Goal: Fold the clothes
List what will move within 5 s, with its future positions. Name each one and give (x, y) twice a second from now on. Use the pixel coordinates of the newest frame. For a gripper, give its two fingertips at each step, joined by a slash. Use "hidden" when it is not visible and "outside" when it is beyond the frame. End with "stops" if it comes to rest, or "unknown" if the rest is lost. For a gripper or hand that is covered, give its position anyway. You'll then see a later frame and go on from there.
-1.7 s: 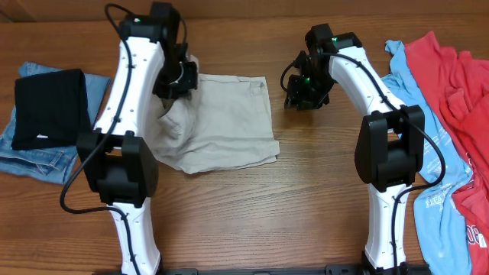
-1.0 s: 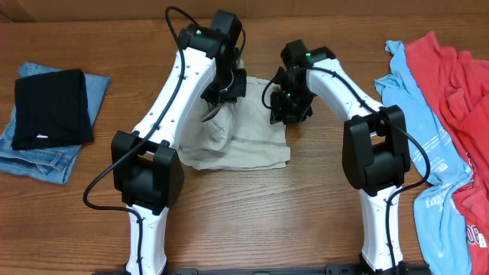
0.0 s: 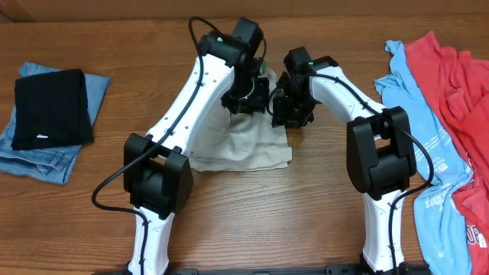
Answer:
beige shorts: (240, 125) (238, 125) (236, 125) (236, 125) (238, 134) (238, 135) (239, 135) (262, 132) (275, 130) stops
robot's left gripper: (253, 111)/(268, 111) (221, 104)/(240, 101) (213, 72)/(226, 73) (215, 96)/(228, 97) (201, 126)/(208, 127) (201, 82)/(212, 82) (199, 103)/(210, 103) (197, 140)/(201, 140) (208, 119)/(223, 117) (213, 103)/(241, 98) (223, 111)/(248, 104)
robot's right gripper: (274, 127)/(284, 127) (286, 129)/(297, 130) (261, 103)/(270, 104) (254, 157)/(263, 158) (287, 140)/(297, 143) (302, 104)/(316, 107) (253, 149)/(266, 147) (265, 140)/(279, 139) (291, 114)/(307, 113) stops

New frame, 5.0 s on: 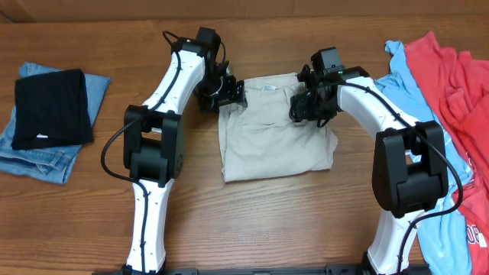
beige shorts: (276, 130) (274, 132) (196, 113) (123, 95) (64, 80) (58, 84) (56, 90) stops
robot's left gripper: (223, 111)/(248, 104) (251, 111)/(253, 111) (167, 85)/(169, 85) (87, 78)/(89, 78) (24, 60)/(27, 60) (11, 74)/(14, 74) outside/(4, 90) (13, 80)/(53, 61) (134, 69)/(174, 66) (174, 92)/(210, 97) (151, 148)/(197, 156)
robot's right gripper: (291, 117)/(309, 115) (295, 120)/(314, 118) (334, 81)/(357, 83) (336, 89)/(360, 91) (336, 90)/(360, 92) (336, 90)/(360, 93) (336, 90)/(360, 93) (330, 90)/(365, 93) (330, 83)/(365, 87) (342, 101)/(381, 105) (345, 143)/(384, 145)

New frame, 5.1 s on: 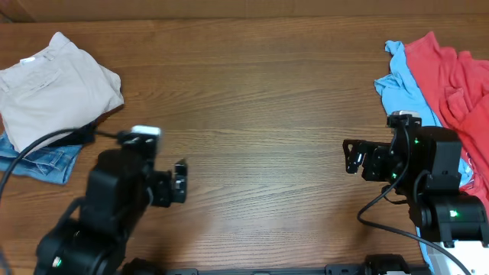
robot's left gripper: (135, 156)/(183, 161) (69, 167)/(118, 150) (85, 179)/(132, 164) (114, 173)/(160, 171) (138, 166)/(183, 172) (141, 164)/(184, 170) (141, 164)/(184, 170) (140, 165)/(184, 171) (140, 165)/(184, 171) (140, 165)/(184, 171) (131, 176)/(176, 180)
robot's right gripper: (344, 143)/(382, 146) (340, 139)/(378, 142) (355, 156)/(396, 161) (358, 158)/(398, 165) (358, 159)/(398, 167) (358, 159)/(399, 167) (361, 167)/(402, 174) (346, 161)/(386, 155) (337, 159)/(378, 150) stops

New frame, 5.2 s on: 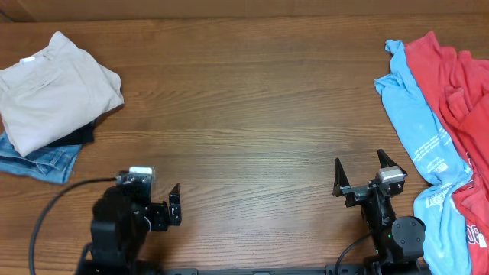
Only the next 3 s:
robot's left gripper: (135, 183)/(178, 186) (135, 161)/(176, 162) stops

